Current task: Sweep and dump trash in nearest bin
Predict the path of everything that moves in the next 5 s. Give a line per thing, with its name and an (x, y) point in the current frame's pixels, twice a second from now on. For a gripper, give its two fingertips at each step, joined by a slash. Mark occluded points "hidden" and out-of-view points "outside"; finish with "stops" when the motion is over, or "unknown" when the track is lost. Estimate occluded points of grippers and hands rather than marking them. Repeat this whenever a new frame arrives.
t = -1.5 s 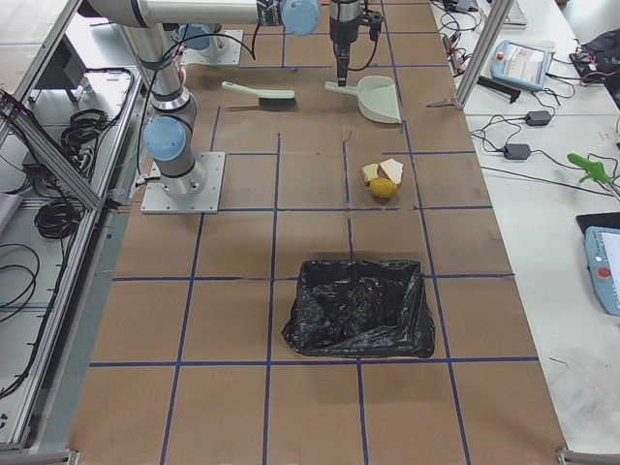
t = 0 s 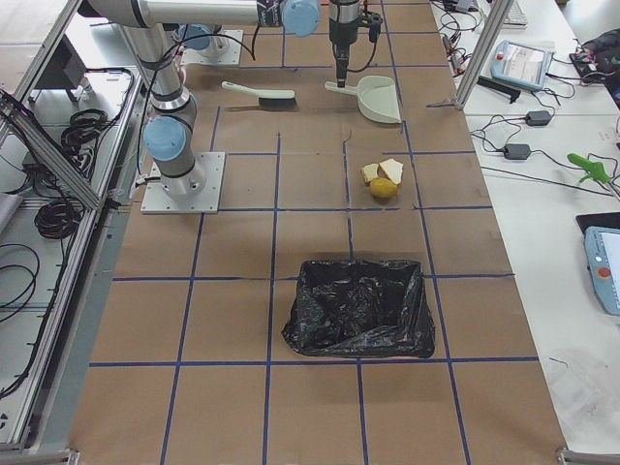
robot's left gripper: outside outside/(307, 3) (303, 2)/(301, 14) (288, 12)/(288, 25) (272, 27)/(272, 40) (266, 38)/(266, 51) (262, 59)/(261, 72) (254, 74)/(252, 88) (245, 79)/(245, 93) (242, 82)/(242, 95) (242, 88)/(242, 94)

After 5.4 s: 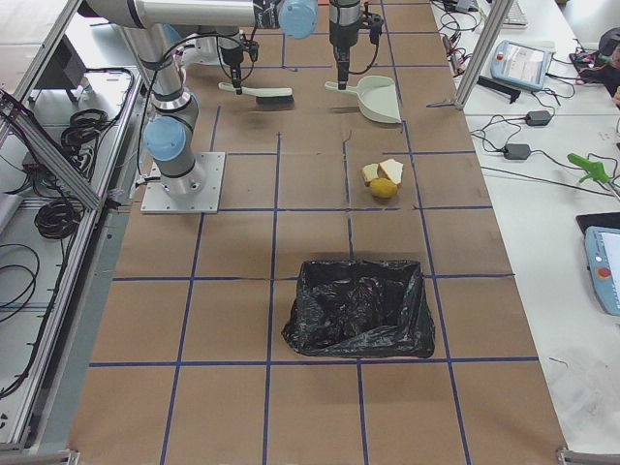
pale green hand brush: (260, 93) (270, 76) (281, 60) (291, 43) (296, 33) (301, 23) (305, 19) stops
robot's left gripper: (239, 89)/(239, 93) (244, 78)/(244, 82) (257, 57)/(257, 61) (270, 39)/(270, 43) (281, 24)/(282, 28) (288, 13)/(288, 16) (291, 10)/(292, 14) (292, 12)/(293, 16) (289, 12)/(290, 16) stops
robot's right gripper: (343, 70)/(342, 89) (343, 70)/(342, 89) (344, 70)/(343, 89) (343, 68)/(342, 87) (341, 64)/(342, 83) (343, 58)/(345, 75) (351, 50)/(353, 66) (346, 56)/(348, 71) (345, 67)/(345, 81) (342, 76)/(342, 90) (341, 80)/(340, 95)

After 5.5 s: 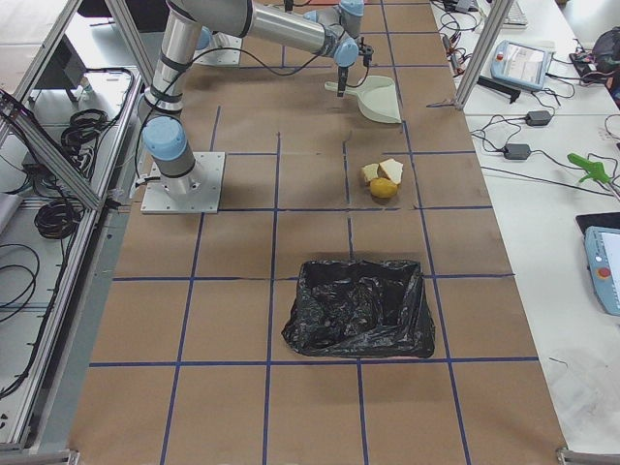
pale green dustpan: (371, 98) (371, 98) (371, 98) (371, 99) (372, 95) (374, 89) (374, 81) (373, 79) (372, 94) (373, 120) (374, 147)
robot's right gripper: (341, 82)/(340, 96) (342, 84)/(341, 97) (342, 86)/(341, 97) (343, 89)/(343, 95) (345, 88)/(345, 93) (347, 81)/(346, 86) (345, 70)/(345, 75) (342, 67)/(341, 73) (339, 82)/(340, 87) (336, 109)/(340, 115) (342, 148)/(349, 154)

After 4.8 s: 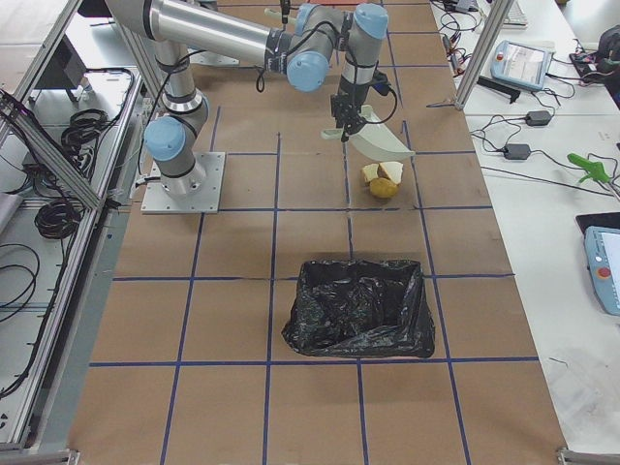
pale green hand brush: (303, 26) (304, 26) (304, 26) (307, 42) (310, 62) (323, 84) (343, 108) (356, 124) (365, 135) (371, 147) (368, 158)
pale green dustpan: (373, 137) (377, 163) (380, 190) (379, 207) (376, 220) (377, 227) (380, 229) (380, 228) (380, 225) stops
robot's left gripper: (284, 20)/(284, 23) (284, 20)/(284, 23) (283, 20)/(284, 24) (282, 26)/(282, 29) (286, 50)/(286, 53) (301, 79)/(301, 82) (322, 103)/(322, 107) (337, 118)/(337, 122) (349, 127)/(348, 133) (351, 137)/(350, 143) (348, 149)/(348, 154)
robot's right gripper: (338, 134)/(344, 141) (352, 167)/(361, 171) (360, 205)/(372, 208) (366, 237)/(378, 238) (367, 248)/(378, 250) (374, 250)/(386, 251) (380, 253)/(391, 253) (381, 251)/(392, 250) stops

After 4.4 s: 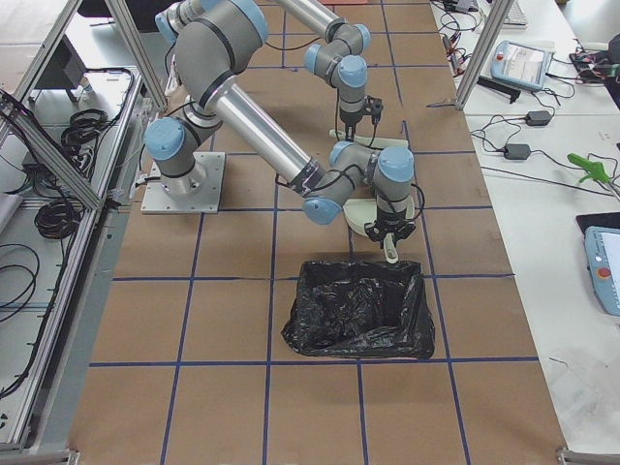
pale green hand brush: (372, 144) (368, 155) (366, 167) (364, 178) (363, 189) (361, 188) (361, 185) (366, 174) (365, 159) (349, 132) (327, 102)
pale green dustpan: (380, 223) (380, 222) (380, 220) (380, 219) (380, 218) (380, 217) (380, 216) (380, 215) (380, 212) (380, 208) (380, 203)
yellow potato-like lump: hidden hidden hidden hidden (380, 209) (379, 208) (379, 207) (378, 205) (378, 203) (378, 199) (378, 195)
small bread piece: hidden hidden hidden hidden (356, 209) (356, 208) (356, 207) (355, 205) (355, 202) (355, 198) (355, 194)
robot's left gripper: (351, 136)/(350, 141) (348, 146)/(348, 152) (343, 159)/(343, 165) (334, 172)/(335, 176) (329, 179)/(331, 183) (324, 187)/(326, 190) (323, 186)/(326, 189) (339, 171)/(343, 175) (339, 162)/(342, 166) (329, 130)/(331, 135) (304, 99)/(305, 104)
robot's right gripper: (382, 247)/(392, 247) (383, 247)/(393, 246) (383, 246)/(393, 245) (383, 245)/(393, 244) (383, 243)/(393, 243) (383, 240)/(393, 239) (383, 240)/(393, 239) (382, 238)/(392, 237) (382, 236)/(392, 235) (381, 235)/(392, 234) (381, 229)/(391, 228)

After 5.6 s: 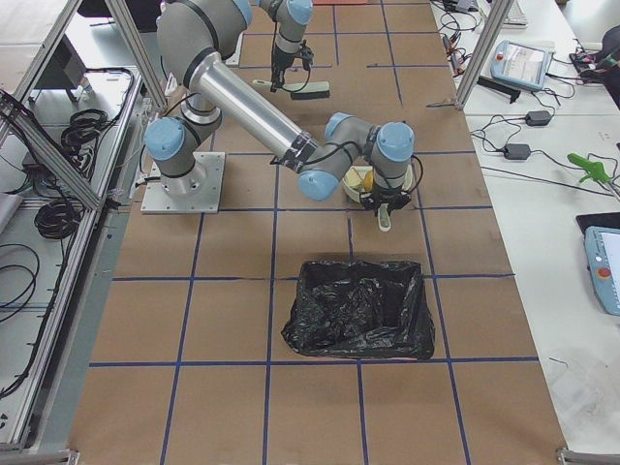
pale green hand brush: (294, 89) hidden hidden hidden (251, 96) (253, 97) (257, 97) stops
pale green dustpan: (379, 190) (375, 175) (372, 163) (369, 177) (366, 196) (366, 240) (357, 278) (351, 305) (352, 317) (354, 330) (355, 337)
yellow potato-like lump: (376, 181) hidden hidden hidden hidden (364, 243) hidden hidden hidden hidden (350, 323)
small bread piece: (354, 178) (349, 164) (345, 151) (342, 165) (339, 184) (337, 226) (326, 264) (319, 290) (319, 301) (319, 311) (319, 318)
large white bread piece: hidden hidden (393, 149) (391, 166) (389, 180) hidden hidden (384, 290) (386, 301) (388, 311) (389, 318)
robot's left gripper: (272, 85)/(272, 90) (251, 85)/(251, 90) (235, 90)/(235, 94) (229, 89)/(229, 94) (229, 91)/(229, 95) (230, 92)/(230, 97) (236, 93)/(236, 98) (238, 94)/(238, 98) stops
robot's right gripper: (376, 214)/(387, 214) (371, 196)/(382, 196) (367, 185)/(379, 185) (359, 204)/(371, 205) (356, 223)/(369, 225) (365, 270)/(378, 270) (360, 320)/(375, 320) (343, 348)/(358, 348) (344, 360)/(360, 360) (346, 375)/(363, 375) (354, 368)/(371, 369)

